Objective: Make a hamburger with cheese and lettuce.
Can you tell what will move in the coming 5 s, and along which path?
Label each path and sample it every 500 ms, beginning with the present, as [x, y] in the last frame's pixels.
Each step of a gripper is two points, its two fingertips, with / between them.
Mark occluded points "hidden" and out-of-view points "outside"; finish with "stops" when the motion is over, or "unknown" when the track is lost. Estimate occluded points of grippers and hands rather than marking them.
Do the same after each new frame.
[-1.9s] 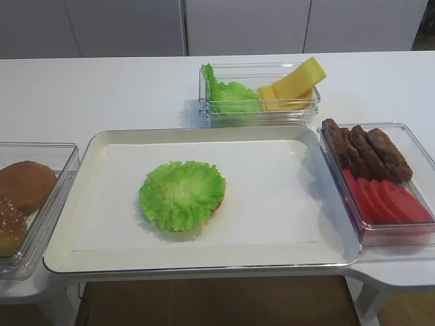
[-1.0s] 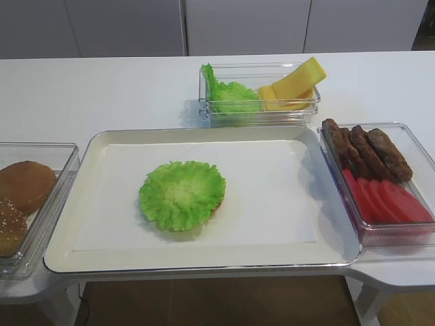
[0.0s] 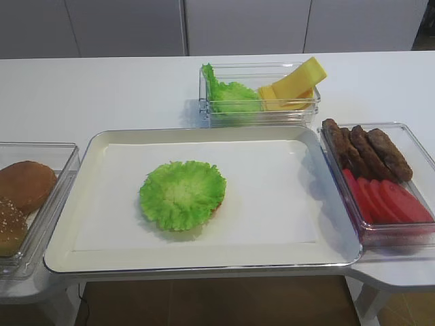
red tomato slice: [358, 197] [358, 197] [358, 197] [358, 197] [358, 197] [358, 197] [358, 197] [358, 197] [359, 190] [370, 138] [304, 110]
robot's right gripper: outside outside [422, 100]/outside [350, 165]/[388, 163] [336, 186]/[364, 183] [340, 187]/[360, 184] [343, 187]/[357, 185] [349, 186]/[355, 185] [355, 175]/[361, 175] [373, 119]/[380, 118] [316, 78]/[323, 77]

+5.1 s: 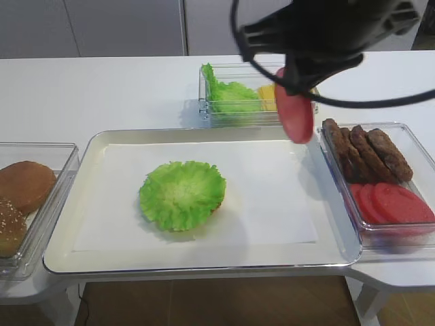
red tomato slice: [294, 105] [220, 140] [211, 150] [209, 162] [207, 166] [207, 169] [205, 170] [200, 173] [195, 177] [195, 178] [193, 187]
robot's right gripper: [295, 83]/[301, 82] [211, 122]/[216, 120] [201, 133]/[206, 130] [198, 146]/[203, 144] [195, 149]/[200, 146] [195, 152]/[200, 149] [192, 156]/[205, 150] [180, 168]/[205, 156] [173, 176]/[207, 161] [173, 177]/[209, 162] [177, 187]/[213, 170]

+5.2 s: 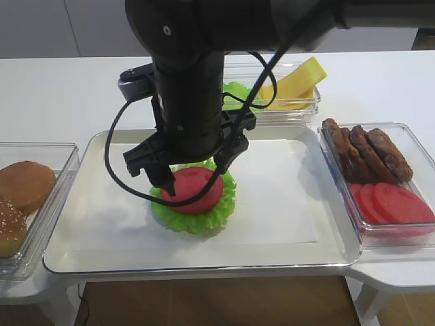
robot's right gripper: [173, 189]/[216, 169] [170, 184]/[216, 163] [224, 102]/[265, 95] [337, 93]/[380, 93] [426, 142]/outside outside outside stops

